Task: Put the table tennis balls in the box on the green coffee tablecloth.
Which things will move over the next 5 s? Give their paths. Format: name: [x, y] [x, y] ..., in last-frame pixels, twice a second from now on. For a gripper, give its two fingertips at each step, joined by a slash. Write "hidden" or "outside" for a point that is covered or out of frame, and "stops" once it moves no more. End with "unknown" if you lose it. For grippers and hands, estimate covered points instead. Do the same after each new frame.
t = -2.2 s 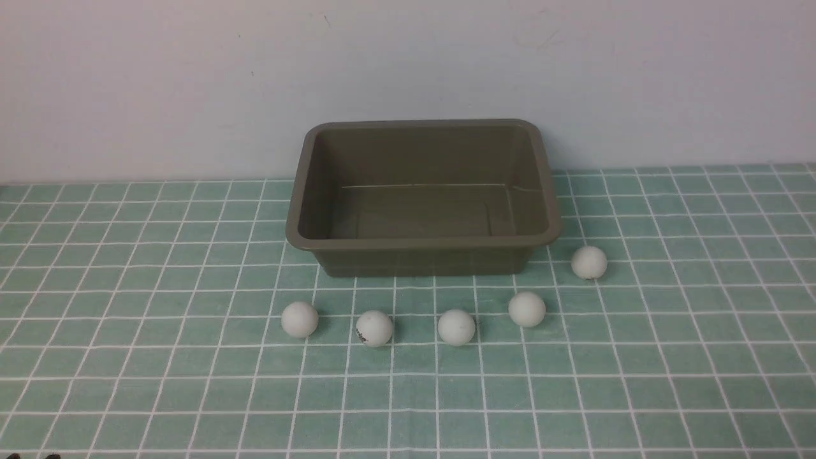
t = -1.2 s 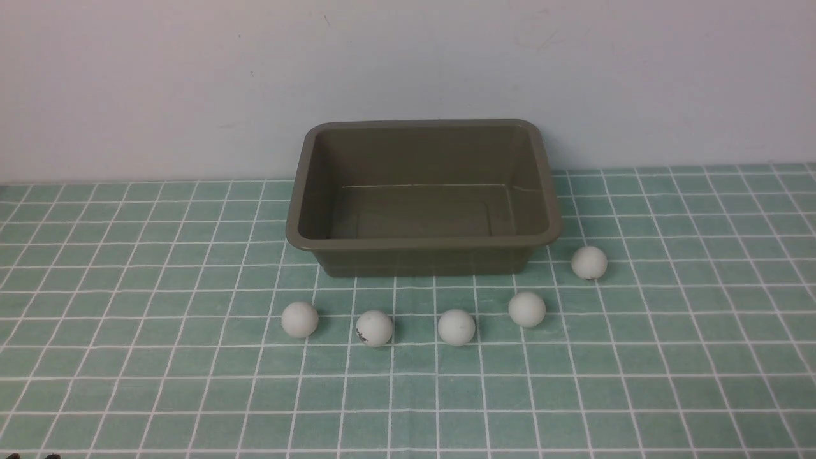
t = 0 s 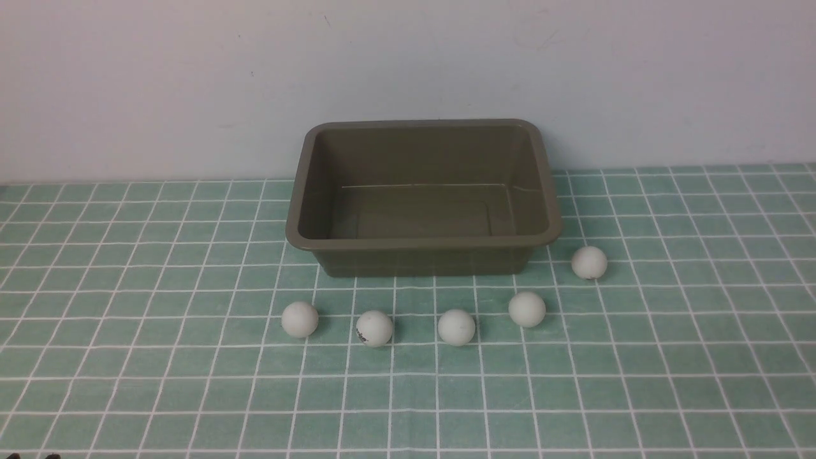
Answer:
white table tennis ball: [300, 319] [300, 319] [300, 319] [300, 319] [300, 319] [300, 319] [300, 319] [300, 319] hidden [331, 280] [340, 240]
robot's left gripper: outside outside outside [47, 436]/[69, 430] [40, 398]/[69, 397] [150, 357]/[180, 367] [253, 264]/[282, 271] [285, 287]/[311, 299] [289, 307]/[312, 321] [337, 248]/[358, 264] [340, 160]/[361, 176]

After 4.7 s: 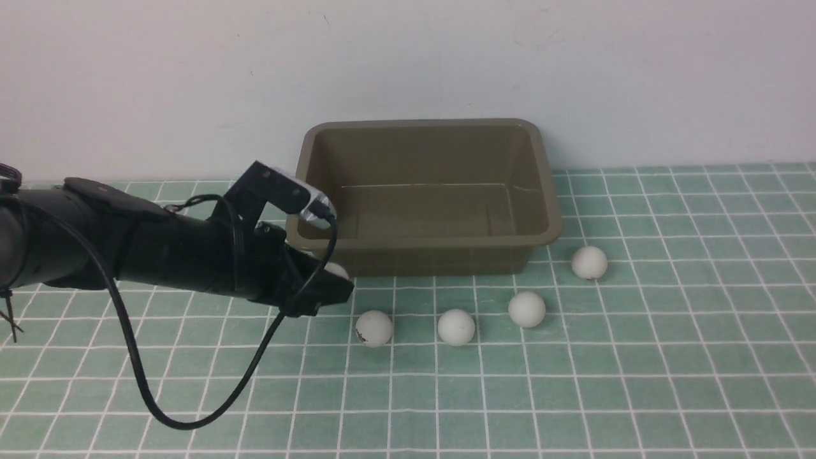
white table tennis ball: [331, 280] [346, 213] [365, 203] [386, 232] [400, 250] [396, 249] [393, 249] hidden hidden hidden hidden
robot's left gripper: [343, 192]/[364, 212] [344, 170]/[368, 183] [358, 191]/[380, 203] [368, 267]/[373, 269] [328, 286]/[328, 286] [381, 351]/[384, 352] [366, 304]/[396, 316] [360, 307]/[392, 317] [360, 309]/[392, 318] [382, 320]/[407, 325] [449, 215]/[471, 230]

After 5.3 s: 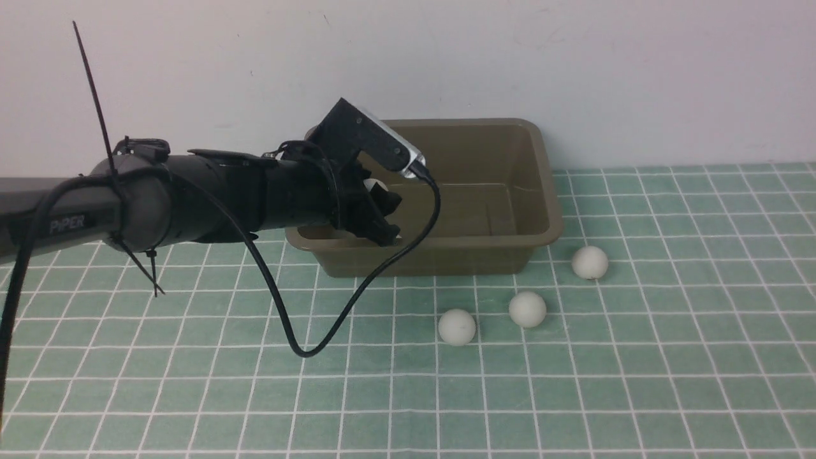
white table tennis ball: [372, 195] [392, 208] [412, 222] [440, 220] [471, 215] [496, 210] hidden hidden [495, 210] stops
robot's left gripper: [373, 183]/[396, 202] [366, 159]/[397, 182] [422, 109]/[459, 133] [433, 269]/[461, 289] [447, 282]/[480, 302] [446, 284]/[479, 302] [447, 304]/[480, 321] [508, 260]/[531, 276] [418, 173]/[439, 196] [388, 147]/[428, 173] [482, 147]/[514, 186]

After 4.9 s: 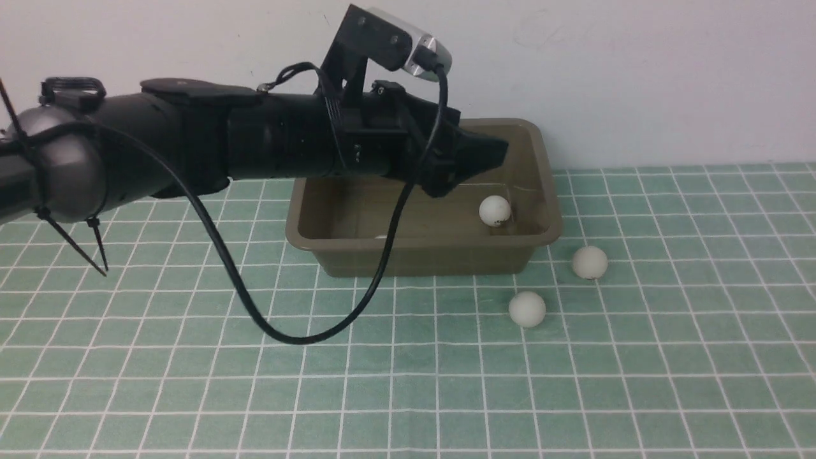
robot's left gripper: [478, 141]/[512, 173] [467, 174]/[494, 225] [497, 288]/[525, 340] [512, 290]/[545, 317] [475, 221]/[508, 258] [293, 116]/[339, 154] [286, 152]/[331, 188] [285, 153]/[331, 188] [285, 155]/[331, 189] [283, 161]/[329, 195] [283, 161]/[329, 195]
robot's right gripper: outside outside outside outside outside [792, 338]/outside [631, 220]/[663, 206] [579, 220]/[606, 206] [573, 255]/[599, 241] [578, 238]/[600, 227] [492, 183]/[512, 171]

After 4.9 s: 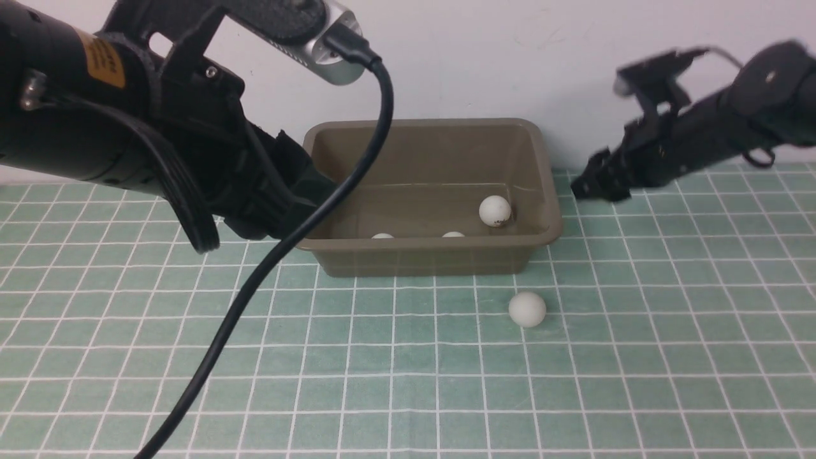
white table tennis ball: [495, 210] [495, 210] [496, 208] [495, 205] [495, 213] [496, 220] [496, 216] [496, 215] [496, 214] [496, 212] [473, 201]
white table tennis ball: [527, 309] [527, 309] [527, 309] [527, 309] [527, 309] [527, 309] hidden hidden [537, 194] [471, 166] [435, 183]
white table tennis ball: hidden [496, 191] [481, 228] [442, 197] [413, 183] [392, 185] [384, 187] [397, 188] [411, 189] stops
robot's right gripper: [502, 174]/[522, 163] [483, 194]/[506, 179] [601, 104]/[634, 80] [581, 268]/[622, 249] [525, 318]/[564, 303] [507, 313]/[544, 299] [526, 303]/[553, 292] [576, 245]/[603, 231] [469, 174]/[491, 163] [508, 94]/[542, 78] outside

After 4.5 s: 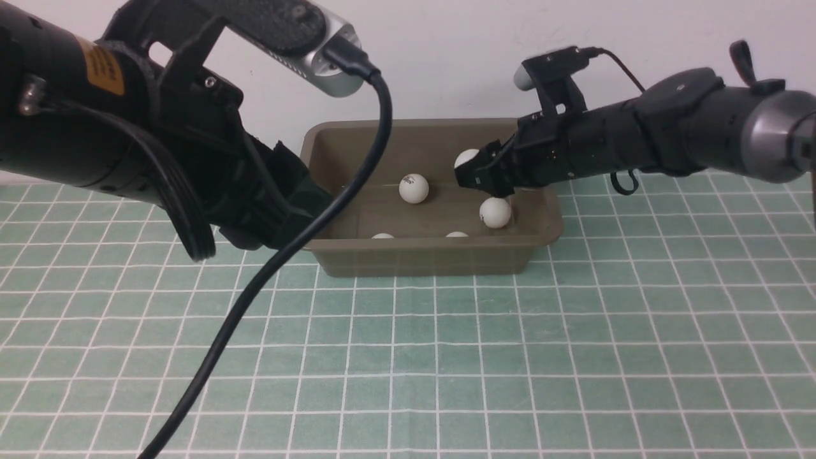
white table tennis ball: [496, 212] [473, 201] [450, 190] [446, 186] [456, 186] stops
white table tennis ball: [458, 247] hidden hidden [403, 247] stops
white table tennis ball: [471, 166] [435, 183] [399, 201] [376, 214] [375, 227] [385, 228] [402, 225] [416, 226] [424, 229] stops
white table tennis ball: [413, 189] [410, 189] [407, 189] [396, 189] [391, 189] [395, 189] stops
robot's left gripper: [279, 172]/[324, 207] [279, 172]/[324, 207] [280, 169]/[326, 203] [280, 169]/[326, 203] [281, 168]/[327, 202] [299, 181]/[343, 213] [301, 176]/[346, 208] [306, 178]/[351, 210] [323, 184]/[368, 214] [326, 184]/[371, 214] [330, 173]/[375, 203]
robot's right gripper: [508, 94]/[542, 78] outside outside outside outside outside outside outside outside/[805, 451] outside/[813, 455] outside/[813, 455]

